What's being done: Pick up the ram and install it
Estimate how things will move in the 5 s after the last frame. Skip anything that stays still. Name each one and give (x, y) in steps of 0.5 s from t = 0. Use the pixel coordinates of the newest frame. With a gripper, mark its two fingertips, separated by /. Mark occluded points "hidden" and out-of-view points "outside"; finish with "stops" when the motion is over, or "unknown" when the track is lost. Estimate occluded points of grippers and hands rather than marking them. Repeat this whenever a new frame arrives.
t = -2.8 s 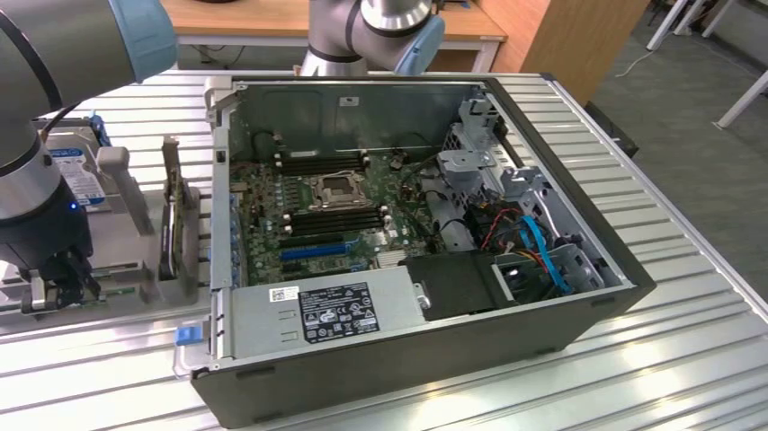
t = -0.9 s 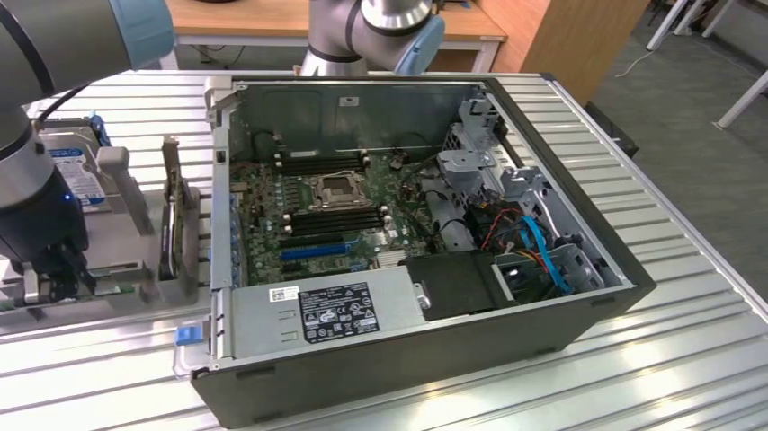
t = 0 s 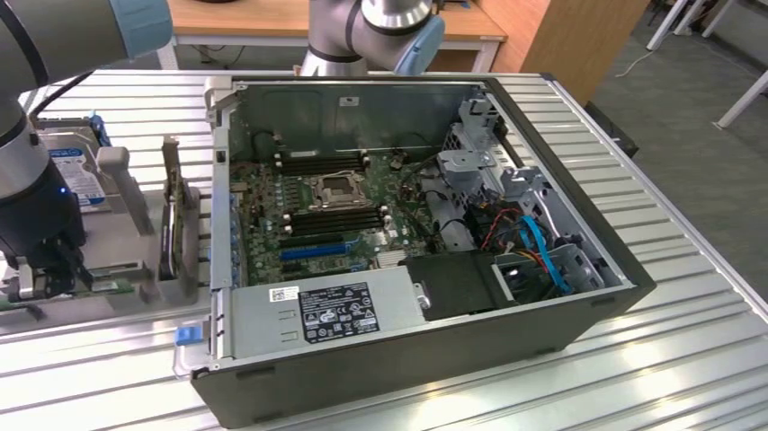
green RAM stick: (61, 295) (59, 291) (57, 288) (55, 285) (53, 281) (51, 277) (49, 273) (47, 268) (44, 263) (41, 259) (38, 254)
gripper: (84, 287)/(84, 288) (83, 284)/(82, 285) (80, 281)/(80, 282) (78, 277)/(78, 278) (75, 272)/(75, 273) (72, 267)/(71, 269) (68, 263)/(68, 264) (66, 259)/(65, 260) (62, 254)/(62, 255) (59, 249)/(59, 250) (55, 244)/(55, 245)

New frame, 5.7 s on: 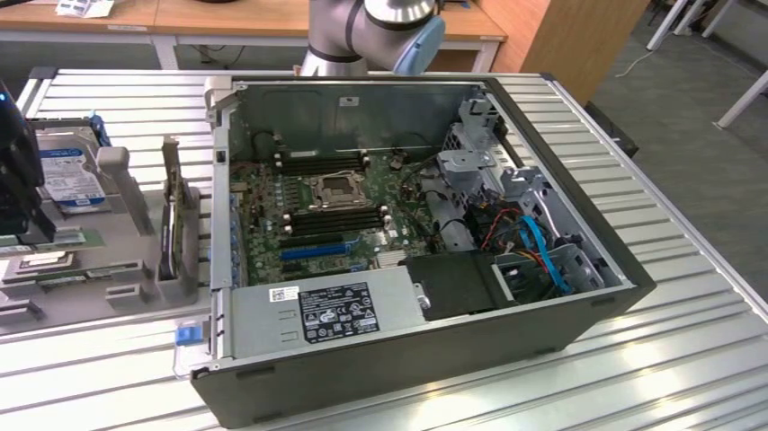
green RAM stick: (35, 247) (33, 241) (30, 236) (27, 230) (24, 224) (21, 218) (18, 212) (15, 205) (12, 198) (8, 191) (5, 185)
gripper: (50, 236)/(50, 237) (47, 231)/(46, 232) (43, 226)/(43, 227) (39, 220)/(39, 221) (36, 215)/(35, 216) (31, 208)/(30, 209) (27, 202)/(26, 203) (21, 193)/(20, 195) (17, 187)/(16, 188) (12, 181)/(11, 182) (8, 175)/(8, 176)

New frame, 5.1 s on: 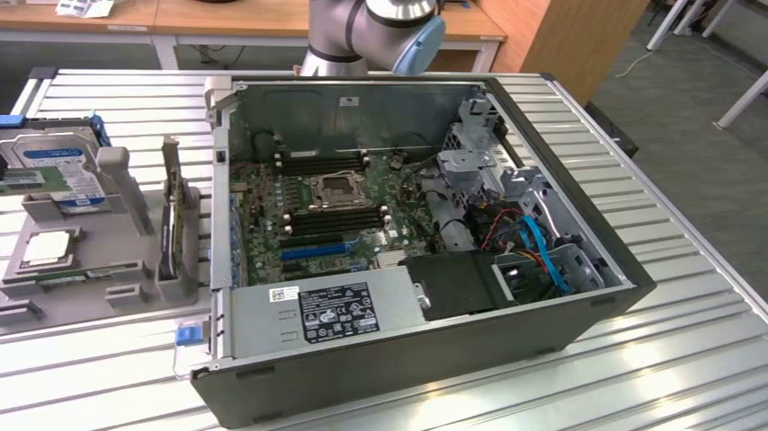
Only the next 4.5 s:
green RAM stick: (5, 183) (4, 181) (2, 180) (2, 180) (4, 179) (9, 178) (18, 178) (27, 178) (37, 178) (48, 177)
gripper: (7, 174)/(7, 175) (5, 170)/(4, 171) (5, 170)/(4, 171) (6, 170)/(5, 171) (13, 170)/(12, 171) (22, 169)/(22, 171) (33, 169)/(32, 170) (44, 168)/(43, 170) (55, 168)/(54, 169) (67, 167)/(67, 168)

